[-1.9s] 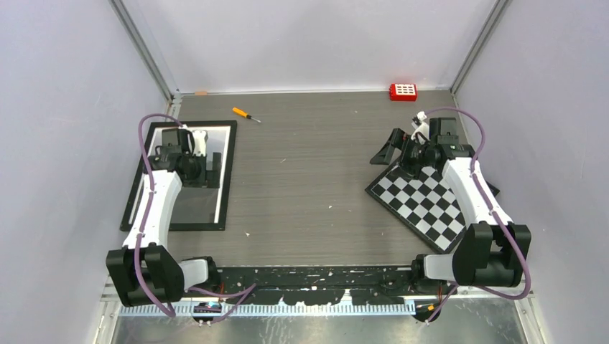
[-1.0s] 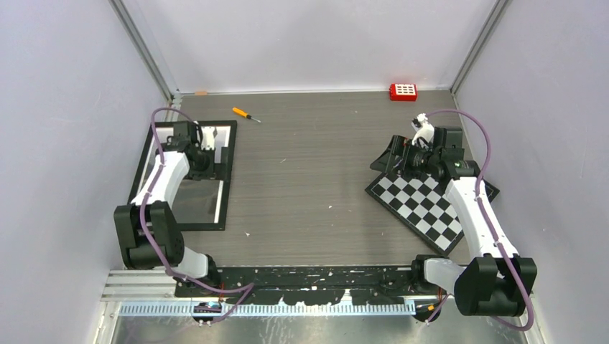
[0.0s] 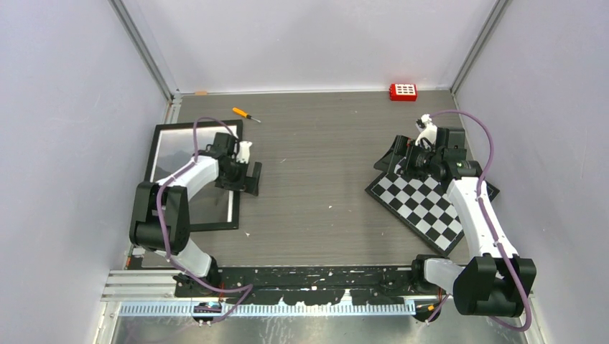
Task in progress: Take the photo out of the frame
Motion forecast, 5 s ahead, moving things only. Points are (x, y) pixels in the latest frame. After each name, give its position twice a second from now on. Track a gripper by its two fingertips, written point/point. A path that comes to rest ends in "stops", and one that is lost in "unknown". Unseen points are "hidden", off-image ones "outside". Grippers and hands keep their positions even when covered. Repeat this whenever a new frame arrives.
black picture frame with brown backing: (193, 175) (214, 176) (247, 180) (270, 181) (276, 181) (276, 181) (276, 181) (291, 178) (307, 175) stops
robot's left gripper: (234, 189)/(258, 194) (258, 188)/(280, 199) (292, 190)/(309, 210) (319, 199)/(331, 222) (288, 170)/(306, 186) (209, 175)/(233, 175) (215, 195)/(237, 192) (242, 186)/(261, 185) (262, 181)/(281, 181) (292, 185)/(305, 208) (316, 213)/(318, 238)
robot's right gripper: (376, 166)/(396, 171) (377, 166)/(397, 172) (377, 167)/(398, 173) (379, 167)/(400, 174) (368, 157)/(387, 165) (328, 171)/(348, 175) (316, 184)/(333, 188) (326, 183)/(340, 188) (348, 176)/(361, 183) (350, 166)/(365, 174) (362, 163)/(376, 174)

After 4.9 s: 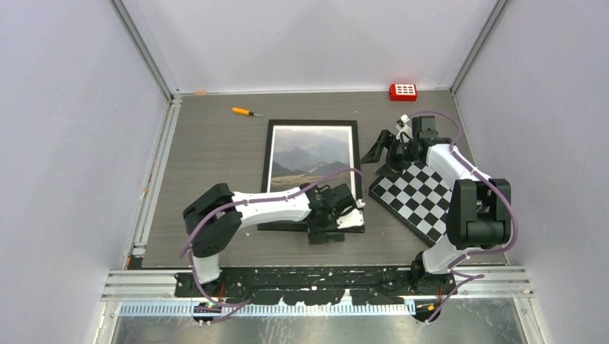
black picture frame with brown backing: (311, 175) (311, 174) (311, 171) (309, 170) (311, 167) (321, 157) (335, 141) (339, 131) (336, 127) (333, 127) (326, 130)
robot's left gripper: (314, 212)/(316, 238) (322, 222)/(323, 230) (323, 222)/(323, 226) (324, 212)/(325, 216) (325, 210)/(326, 214) (313, 174)/(324, 199) (285, 144)/(308, 165) (273, 117)/(304, 125) (269, 103)/(300, 99) (282, 98)/(310, 85) (293, 100)/(316, 86)
robot's right gripper: (361, 162)/(375, 172) (360, 171)/(373, 183) (359, 177)/(372, 190) (353, 179)/(364, 194) (345, 191)/(348, 198) (350, 182)/(353, 185) (366, 162)/(372, 164) (369, 144)/(376, 144) (361, 138)/(368, 136) (350, 144)/(357, 140) (339, 150)/(345, 145)

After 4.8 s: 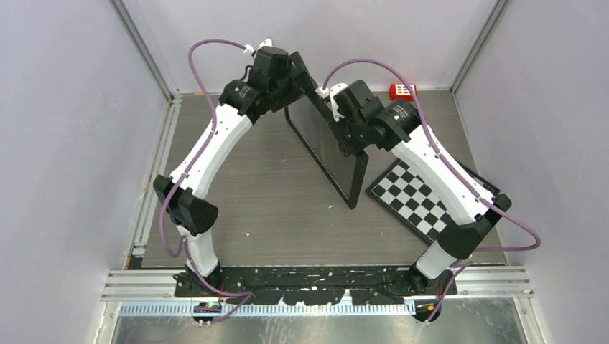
black picture frame with brown backing: (328, 128) (321, 134) (313, 139) (304, 150) (291, 173) (295, 180) (298, 183) (295, 185) stops
robot's left gripper: (290, 99)/(316, 84) (298, 104)/(313, 94) (293, 111)/(299, 106) (275, 133)/(280, 129) (254, 158)/(258, 154) (258, 166)/(261, 164) (260, 170)/(263, 167) (248, 176)/(258, 170) (226, 170)/(248, 164) (201, 159)/(229, 156) (204, 176)/(231, 181)
robot's right gripper: (343, 148)/(349, 144) (336, 151)/(342, 147) (311, 167)/(331, 149) (304, 180)/(321, 159) (326, 162)/(344, 154) (335, 165)/(352, 166) (340, 167)/(357, 172) (339, 165)/(355, 172) (346, 159)/(363, 166) (358, 159)/(377, 161) (362, 170)/(383, 170)

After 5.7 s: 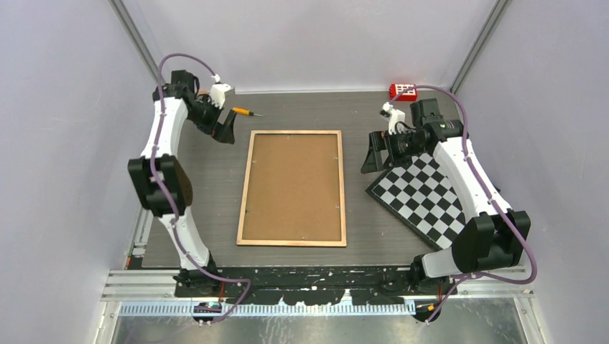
orange-handled screwdriver: (246, 112) (246, 112) hidden hidden hidden hidden (217, 149) (218, 154) (217, 154) (221, 153) (237, 142)
robot's left gripper: (217, 129)/(234, 141) (225, 113)/(238, 126) (234, 104)/(251, 115) (240, 103)/(258, 111) (237, 111)/(251, 117) (219, 127)/(232, 130) (210, 150)/(223, 148) (201, 155)/(216, 154) (204, 154)/(216, 163) (209, 156)/(211, 159) (217, 147)/(219, 150)
robot's right gripper: (363, 171)/(382, 167) (368, 178)/(389, 173) (373, 184)/(395, 179) (373, 185)/(394, 180) (371, 184)/(393, 180) (370, 181)/(391, 178) (367, 180)/(388, 177) (365, 178)/(385, 176) (364, 176)/(384, 173) (363, 173)/(383, 171) (350, 163)/(368, 161)

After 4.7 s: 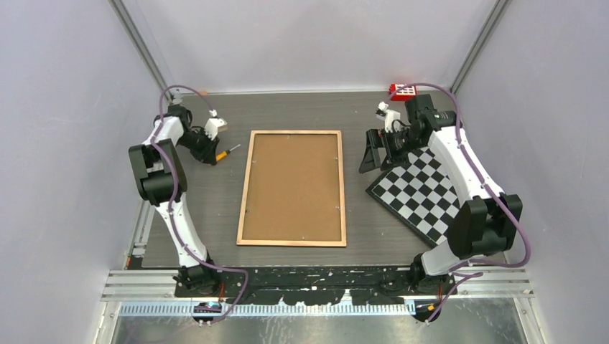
orange-handled screwdriver: (225, 154) (250, 139) (290, 172) (299, 178) (293, 165) (292, 149) (289, 146) (287, 145) (286, 145) (284, 164) (262, 184)
robot's left gripper: (214, 160)/(216, 162) (242, 149)/(244, 153) (281, 180)/(281, 185) (284, 180)/(284, 185) (270, 159)/(281, 177) (279, 146)/(283, 144) (285, 145)/(285, 143) (288, 146)/(288, 144) (288, 145)/(288, 145) (284, 162)/(285, 162) (258, 183)/(260, 185)
robot's right gripper: (360, 170)/(379, 169) (334, 159)/(348, 159) (315, 171)/(322, 170) (315, 180)/(316, 179) (312, 169)/(312, 169) (308, 155)/(308, 155) (306, 153)/(306, 153) (304, 152)/(304, 152) (302, 152)/(303, 152) (315, 154)/(324, 155) (332, 179)/(348, 177)

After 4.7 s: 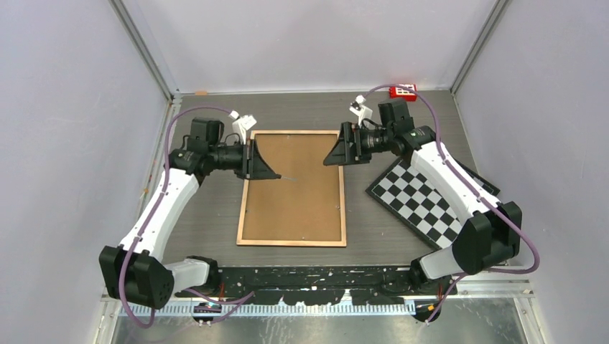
orange-handled screwdriver: (275, 176) (250, 192) (289, 200) hidden hidden hidden hidden hidden hidden hidden hidden
robot's left gripper: (273, 174)/(276, 175) (250, 192)/(253, 195) (291, 201)/(293, 206) (319, 196)/(320, 200) (332, 196)/(333, 200) (334, 199)/(334, 203) (334, 205)/(333, 209) (331, 202)/(331, 207) (327, 202)/(326, 206) (320, 199)/(320, 203) (310, 182)/(311, 186)
robot's right gripper: (324, 163)/(338, 163) (335, 188)/(353, 188) (339, 195)/(355, 197) (337, 188)/(345, 190) (339, 191)/(343, 193) (339, 191)/(343, 193) (340, 191)/(343, 193) (340, 191)/(344, 193) (340, 191)/(344, 193) (339, 191)/(343, 193) (333, 158)/(343, 159)

